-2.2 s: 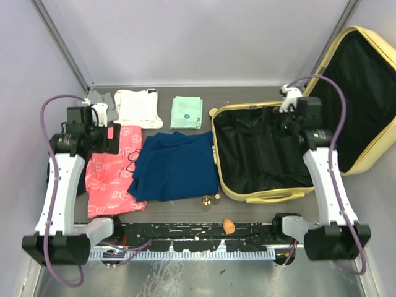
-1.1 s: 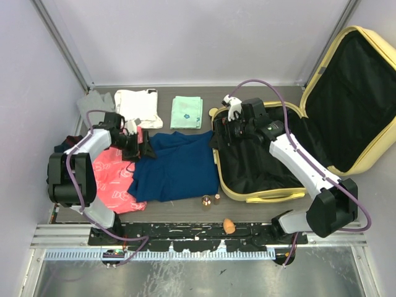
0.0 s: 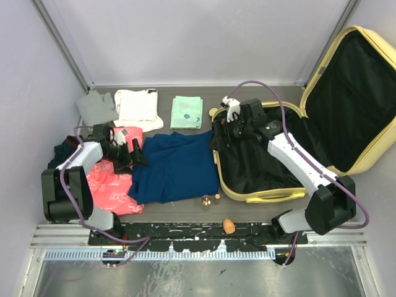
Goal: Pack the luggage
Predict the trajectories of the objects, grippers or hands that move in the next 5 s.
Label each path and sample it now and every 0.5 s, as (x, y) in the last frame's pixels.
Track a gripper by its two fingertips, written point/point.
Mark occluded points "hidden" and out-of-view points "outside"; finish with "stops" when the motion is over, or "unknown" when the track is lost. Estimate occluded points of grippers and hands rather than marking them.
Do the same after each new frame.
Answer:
blue garment: (176, 167) (176, 167) (175, 166) (161, 161) (155, 161) (155, 161) (157, 146) (201, 130) (253, 132) (269, 156) (268, 159)
robot's left gripper: (133, 172)/(148, 164) (140, 173)/(152, 166) (151, 167)/(152, 166) (133, 161)/(134, 161) (128, 163)/(129, 162) (130, 163)/(131, 162) (130, 150)/(131, 150) (170, 122)/(170, 122) (236, 132)/(236, 132) (245, 158)/(246, 158) (234, 156)/(247, 162)
robot's right gripper: (208, 147)/(224, 140) (208, 148)/(224, 141) (206, 149)/(222, 142) (189, 157)/(205, 152) (181, 157)/(198, 154) (179, 160)/(193, 159) (179, 146)/(180, 145) (217, 118)/(219, 117) (286, 130)/(288, 129) (289, 154)/(291, 154) (286, 152)/(303, 146)

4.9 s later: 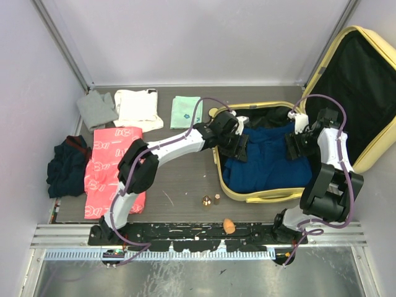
mint green printed cloth: (187, 113) (187, 113) (187, 113) (187, 113) (187, 113) (182, 126) (180, 135) (179, 142) (179, 154) (179, 168) (182, 165)
robot's left gripper: (237, 157)/(247, 161) (224, 136)/(240, 146) (195, 127)/(208, 139) (172, 110)/(185, 122) (183, 122)/(185, 126) (181, 135)/(182, 137) (171, 161)/(175, 169) (176, 157)/(177, 165) (179, 160)/(179, 161) (177, 175)/(177, 175) (184, 166)/(184, 167)
robot's right gripper: (286, 158)/(299, 153) (286, 139)/(304, 132) (258, 163)/(273, 159) (258, 150)/(274, 145) (258, 146)/(274, 141) (257, 143)/(273, 139) (256, 142)/(271, 138) (255, 143)/(270, 139) stops

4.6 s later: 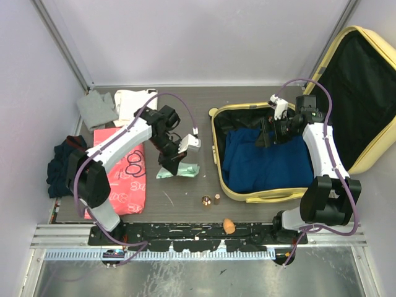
mint green printed cloth: (179, 170) (183, 163) (188, 156) (187, 159) (186, 165) (182, 163) (179, 160) (193, 163) (192, 161) (190, 162) (187, 162)
robot's left gripper: (177, 173)/(177, 174) (185, 166)/(185, 166) (185, 162)/(185, 163) (184, 159)/(184, 159) (180, 159)/(180, 159) (176, 159)/(176, 160) (174, 143)/(173, 145) (147, 128)/(155, 142) (179, 148)/(181, 174) (186, 153)/(187, 168) (180, 166)/(180, 167)
robot's right gripper: (255, 145)/(270, 141) (255, 146)/(270, 142) (248, 150)/(261, 143) (210, 171)/(216, 153) (193, 175)/(196, 155) (188, 177)/(190, 157) (185, 167)/(185, 166) (186, 162)/(186, 162) (183, 163)/(183, 162) (181, 164)/(181, 163) (196, 163)/(199, 141)

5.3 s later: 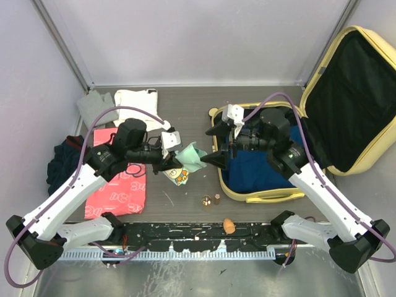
mint green printed cloth: (186, 163) (189, 164) (194, 161) (219, 134) (238, 124) (253, 123) (269, 122) (270, 121) (270, 121) (270, 125) (269, 124)
robot's left gripper: (182, 163)/(182, 165) (189, 163)/(189, 164) (190, 163)/(190, 165) (180, 135)/(189, 152) (179, 133)/(189, 150) (178, 132)/(188, 148) (176, 131)/(186, 146) (175, 131)/(185, 146) (174, 131)/(185, 146) (168, 128)/(180, 141) (152, 109)/(167, 116)
robot's right gripper: (200, 158)/(205, 133) (191, 166)/(193, 141) (195, 155)/(195, 154) (228, 126)/(229, 125) (240, 117)/(240, 118) (264, 118)/(264, 118) (275, 120)/(277, 119) (273, 112)/(284, 108) (261, 104)/(264, 103) (259, 133)/(262, 132) (256, 125)/(266, 122)

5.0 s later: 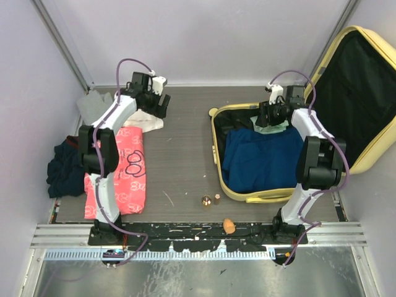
white garment: (137, 110) (137, 110) (145, 113) (165, 130) (173, 147) (175, 148) (175, 154) (177, 159) (179, 161) (180, 163) (179, 159)
robot's left gripper: (151, 109)/(166, 116) (150, 108)/(164, 113) (160, 112)/(169, 117) (181, 134)/(185, 139) (176, 158)/(178, 168) (179, 159)/(181, 169) (180, 167)/(180, 167) (181, 159)/(182, 160) (180, 152)/(181, 154) (175, 144)/(183, 156) (182, 158)/(186, 168)
robot's right gripper: (256, 124)/(266, 121) (258, 111)/(271, 108) (258, 113)/(271, 110) (258, 113)/(271, 110) (257, 114)/(270, 111) (256, 119)/(269, 116) (256, 119)/(268, 116) (255, 119)/(266, 116) (252, 124)/(263, 120) stops

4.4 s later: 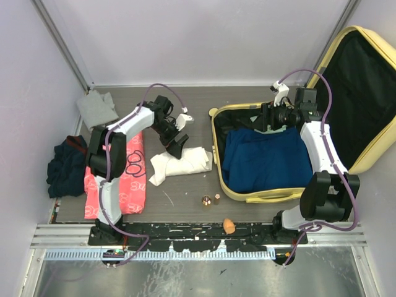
white garment: (181, 163) (180, 159) (178, 156) (179, 150) (170, 170) (171, 188) (173, 199) (173, 201) (170, 195) (170, 180) (176, 184)
robot's left gripper: (174, 146)/(181, 158) (181, 153)/(186, 165) (178, 169)/(178, 170) (182, 123)/(183, 124) (178, 146)/(178, 147) (172, 186)/(172, 187) (178, 179)/(177, 197) (180, 187)/(177, 202) (176, 192)/(176, 193) (172, 166)/(172, 168) (177, 176)/(177, 178)

